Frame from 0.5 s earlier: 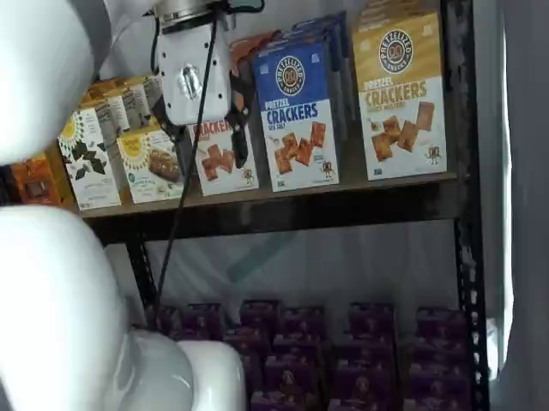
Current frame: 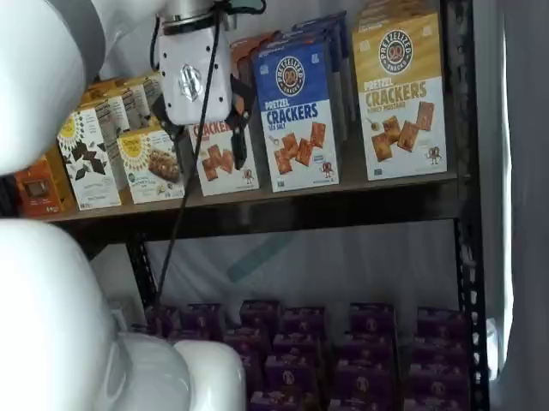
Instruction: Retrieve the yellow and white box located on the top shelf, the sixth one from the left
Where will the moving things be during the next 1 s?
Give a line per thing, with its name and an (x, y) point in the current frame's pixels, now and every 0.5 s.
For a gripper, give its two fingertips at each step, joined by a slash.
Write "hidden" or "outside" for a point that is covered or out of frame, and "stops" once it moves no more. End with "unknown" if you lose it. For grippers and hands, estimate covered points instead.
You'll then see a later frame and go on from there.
black two-finger gripper: (190, 179)/(239, 170) (220, 170)/(274, 152) (269, 145)/(321, 122)

